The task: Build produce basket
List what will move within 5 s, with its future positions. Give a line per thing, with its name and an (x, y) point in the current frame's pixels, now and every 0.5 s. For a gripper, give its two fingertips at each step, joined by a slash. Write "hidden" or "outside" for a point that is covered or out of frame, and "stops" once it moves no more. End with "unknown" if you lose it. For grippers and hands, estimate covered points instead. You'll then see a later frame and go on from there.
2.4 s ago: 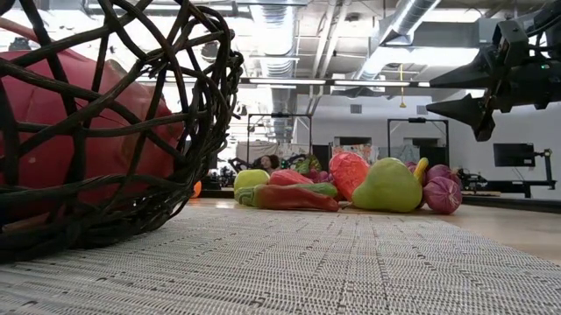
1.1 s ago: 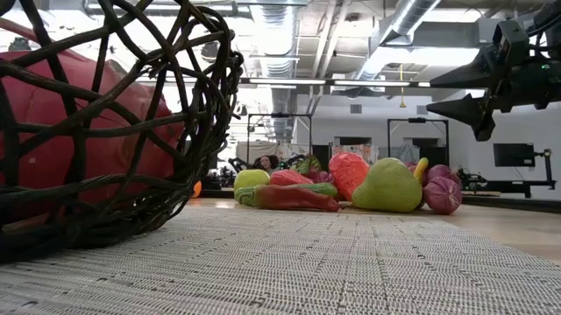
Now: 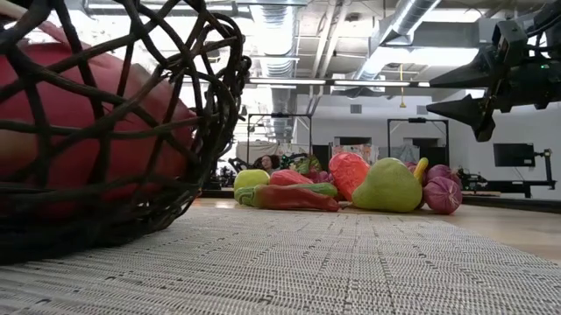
pink dragon fruit: (86, 129) (92, 132) (97, 134) (102, 136) stops
robot's left gripper: outside outside outside outside (72, 24)/outside (197, 50)/(209, 52) (187, 105)/(206, 105) (182, 158)/(200, 159) (177, 165)/(197, 167) (174, 170)/(193, 172) (181, 165)/(199, 167)

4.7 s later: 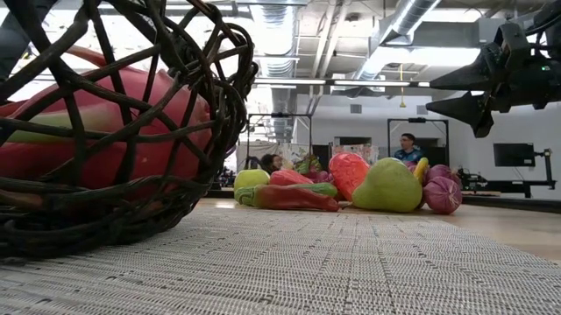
robot's left gripper: (175, 165)/(194, 167) (186, 157)/(204, 158) (191, 94)/(209, 86) (187, 66)/(205, 56) (183, 68)/(200, 59) (171, 96)/(190, 89) (158, 155)/(180, 149) (165, 174)/(189, 174) (172, 188)/(192, 189) (189, 174)/(204, 173) (174, 152)/(191, 152)
robot's right gripper: (429, 91)/(426, 113) (428, 71)/(426, 93) (364, 73)/(375, 87) (248, 79)/(259, 93) (184, 110)/(199, 121) (197, 110)/(212, 119) (245, 129)/(258, 136) (265, 105)/(276, 114) (279, 52)/(288, 63) (299, 37)/(308, 48) (303, 37)/(312, 46)

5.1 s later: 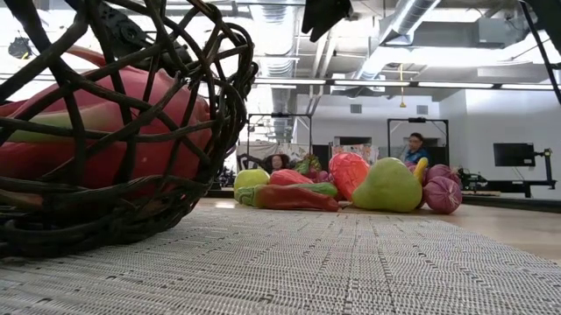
dark wicker basket: (107, 125) (109, 126) (119, 131) stops
pink dragon fruit: (104, 136) (108, 137) (124, 141) stops
dark green avocado: hidden hidden hidden hidden hidden (221, 134) (178, 47) (119, 46) (68, 84) (27, 101) (10, 108)
green apple: (252, 185) (252, 185) (252, 185) (252, 185) (257, 185) (263, 186) stops
pinkish-red sweet potato: (291, 181) (291, 181) (291, 181) (291, 181) (298, 180) (309, 180) stops
robot's left gripper: (167, 150)/(184, 151) (160, 175)/(178, 174) (200, 161)/(216, 158) (213, 155)/(228, 155) (220, 164)/(234, 164) (239, 136)/(250, 129) (193, 41)/(199, 25) (106, 70)/(96, 38) (45, 113)/(3, 74) (97, 69)/(82, 35) (215, 101)/(230, 100)
robot's right gripper: (303, 37)/(312, 46) (301, 36)/(310, 45) (302, 37)/(311, 46) (303, 38)/(312, 46) (307, 31)/(314, 40) (314, 10)/(319, 23) outside outside outside outside outside

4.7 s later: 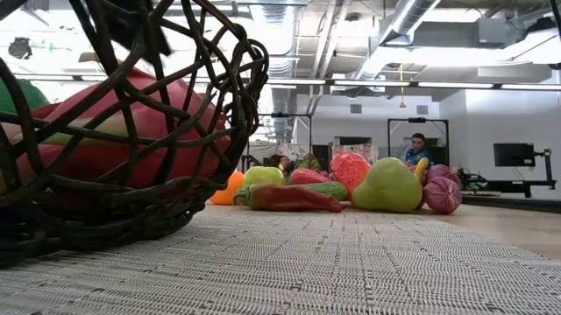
pink dragon fruit: (124, 141) (124, 141) (124, 141) (124, 141) (124, 141) (124, 141) (124, 141) (124, 141) (118, 140) (112, 139) (111, 139)
orange: (227, 188) (227, 188) (226, 188) hidden hidden hidden (37, 44) (17, 73) hidden hidden hidden
robot's left gripper: (167, 70)/(176, 60) (226, 133)/(239, 135) (223, 197)/(231, 205) (223, 195)/(231, 202) (222, 130)/(232, 126) (160, 44)/(154, 2) (56, 70)/(31, 28) (2, 116)/outside outside outside (72, 98)/(45, 79)

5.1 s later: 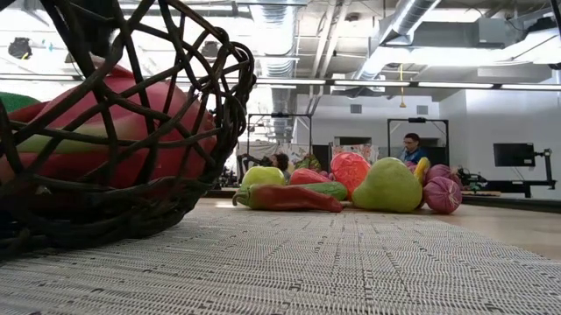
green apple: (264, 186) (264, 186) (242, 186) (234, 186) (229, 186) (226, 186) (230, 179) (199, 89) (83, 69) (43, 82) hidden
robot's left gripper: (123, 84)/(117, 69) (260, 100)/(278, 103) (266, 178)/(281, 194) (265, 167)/(281, 180) (243, 160)/(261, 171) (228, 185)/(247, 193) (233, 185)/(248, 191) (224, 103)/(236, 93) (103, 87)/(104, 72) (83, 114)/(79, 101) (80, 136)/(68, 132)

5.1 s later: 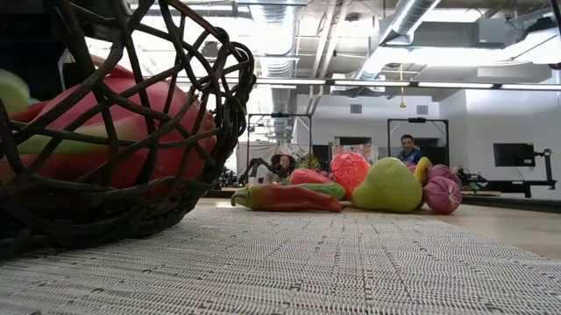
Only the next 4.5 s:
green pear: (387, 186) (387, 186) (387, 186) (387, 186) (385, 187) (383, 187) (382, 185) (383, 161) hidden hidden
red-yellow mango: (352, 177) (352, 177) (352, 177) (352, 177) (352, 177) (352, 177) (352, 178) (361, 184) (368, 188) (371, 190)
pale green starfruit: (6, 93) (12, 83) stops
robot's left gripper: (81, 140)/(69, 139) (165, 75)/(168, 61) (273, 59)/(287, 37) (357, 103)/(375, 92) (402, 144)/(424, 150) (393, 181)/(416, 191) (392, 180)/(413, 186) (398, 108)/(422, 101) (307, 2)/outside outside
robot's right gripper: outside outside outside outside (487, 8)/(492, 26) (492, 11)/(496, 30) stops

